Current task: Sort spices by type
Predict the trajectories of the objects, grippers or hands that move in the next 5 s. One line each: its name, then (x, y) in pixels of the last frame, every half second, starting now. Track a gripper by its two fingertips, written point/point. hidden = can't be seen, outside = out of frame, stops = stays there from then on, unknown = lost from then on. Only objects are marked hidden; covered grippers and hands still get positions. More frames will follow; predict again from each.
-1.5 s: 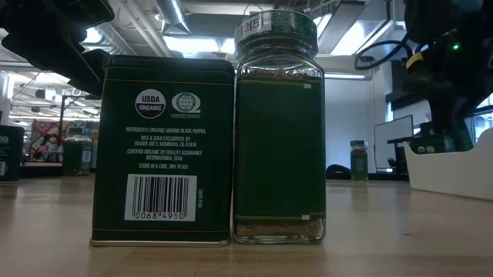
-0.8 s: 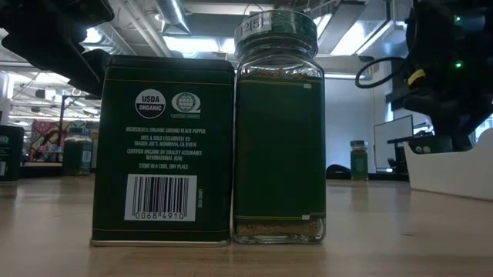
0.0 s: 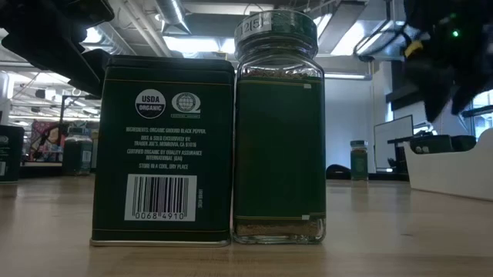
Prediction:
glass spice jar with green label: (359, 160) (359, 160) (359, 160) (359, 160) (359, 160) (358, 160) (357, 159) (350, 152) (347, 129) (360, 102) (416, 68)
robot's left gripper: (120, 100)/(97, 85) (120, 99)/(98, 85) (127, 89)/(103, 74) (138, 85)/(117, 76) (168, 70)/(155, 63) (166, 75)/(157, 63) stops
robot's right gripper: (429, 119)/(453, 112) (371, 90)/(394, 89) (354, 107)/(375, 101) (348, 120)/(367, 116) (348, 127)/(366, 124) (349, 150)/(365, 146) (349, 154)/(362, 151) (344, 146)/(355, 144) (332, 122)/(340, 122) (348, 88)/(354, 95) (431, 31)/(433, 58)

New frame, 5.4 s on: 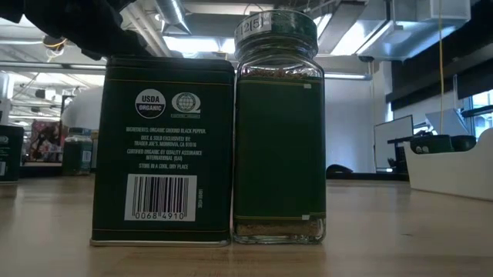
robot's left gripper: (167, 73)/(156, 64) (168, 72)/(157, 64) (168, 72)/(157, 64) (168, 72)/(157, 64) (168, 72)/(157, 64) (167, 73)/(156, 65) (168, 74)/(159, 65) (179, 61)/(178, 52) (137, 84)/(148, 85) (90, 94)/(106, 104) (77, 106)/(93, 119)
robot's right gripper: outside outside outside outside outside outside (383, 17)/(386, 42) (311, 50)/(319, 51) (284, 44)/(286, 53) (267, 60)/(272, 66) (262, 76)/(270, 79)

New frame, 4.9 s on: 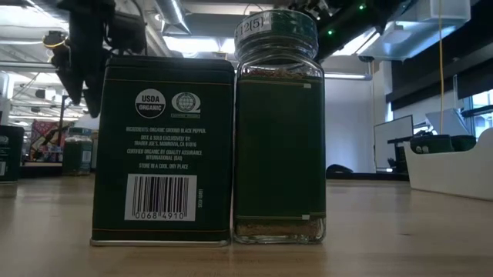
glass spice jar with green label: (77, 152) (77, 152) (77, 152) (77, 152) (77, 152) (78, 151) (81, 151) (85, 149) (94, 145) (102, 140) hidden
robot's left gripper: (78, 104)/(94, 117) (75, 108)/(90, 120) (70, 117)/(88, 129) (69, 125)/(87, 137) (68, 133)/(86, 145) (73, 139)/(93, 150) (78, 142)/(94, 149) (78, 142)/(89, 148) (91, 138)/(100, 143) (108, 131)/(111, 133) (126, 120)/(124, 115)
robot's right gripper: (264, 77)/(272, 79) (248, 67)/(254, 71) (250, 71)/(254, 75) (252, 75)/(255, 76) (255, 79)/(257, 80) (255, 78)/(258, 81) (255, 75)/(256, 78) (254, 74)/(257, 79) (254, 74)/(257, 79) (263, 40)/(261, 53) outside/(313, 24)

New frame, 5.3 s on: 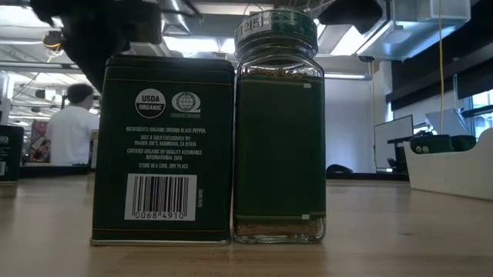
robot's left gripper: (128, 117)/(121, 108) (175, 123)/(165, 116) (217, 132)/(210, 127) (209, 98)/(198, 87) (144, 72)/(110, 49) (148, 77)/(116, 51) (150, 79)/(119, 53) (149, 79)/(120, 53) (149, 79)/(119, 53) (153, 77)/(126, 52) (153, 77)/(126, 52)
robot's right gripper: outside/(321, 20) outside/(332, 18) (342, 13)/(321, 51) (311, 13)/(301, 45) (231, 36)/(234, 61) (206, 85)/(216, 98) (203, 92)/(214, 103) (208, 104)/(216, 109) outside outside outside

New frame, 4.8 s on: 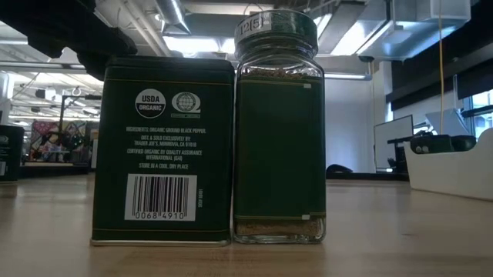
robot's right gripper: outside outside outside outside outside outside outside outside outside outside/(333, 38) outside/(286, 60)

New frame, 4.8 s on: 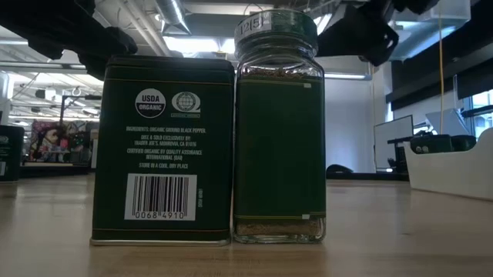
glass spice jar with numbered green lid: (280, 129) (280, 129) (280, 129) (344, 89) (408, 49) (471, 9) hidden hidden hidden hidden hidden
robot's right gripper: outside/(303, 55) outside/(286, 63) outside/(250, 72) (247, 38)/(236, 90) (264, 18)/(252, 59) outside outside outside outside outside outside

